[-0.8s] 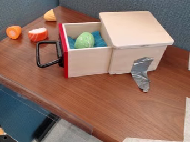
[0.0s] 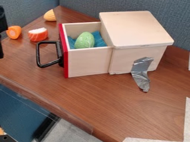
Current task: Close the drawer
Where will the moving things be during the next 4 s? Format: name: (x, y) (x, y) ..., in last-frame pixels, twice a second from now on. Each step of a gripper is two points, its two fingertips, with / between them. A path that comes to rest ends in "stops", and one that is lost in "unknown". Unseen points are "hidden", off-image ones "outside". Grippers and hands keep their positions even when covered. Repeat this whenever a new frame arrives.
red-fronted wooden drawer: (83, 49) (83, 49) (83, 49) (88, 48) (101, 48) (113, 47) (123, 46) (127, 46) (127, 46)
green speckled egg: (85, 42) (85, 42) (85, 42) (90, 41) (102, 41) (113, 40) hidden hidden hidden
blue cloth: (87, 43) (87, 43) (87, 43) (92, 43) (105, 42) (116, 41) hidden hidden hidden
black robot gripper: outside (10, 72)/(7, 58) (22, 69)/(20, 55) (35, 65)/(31, 51) (47, 63)/(42, 51) (59, 62)/(55, 50) (69, 59)/(65, 47) (72, 55)/(68, 43) (61, 57)/(57, 45)

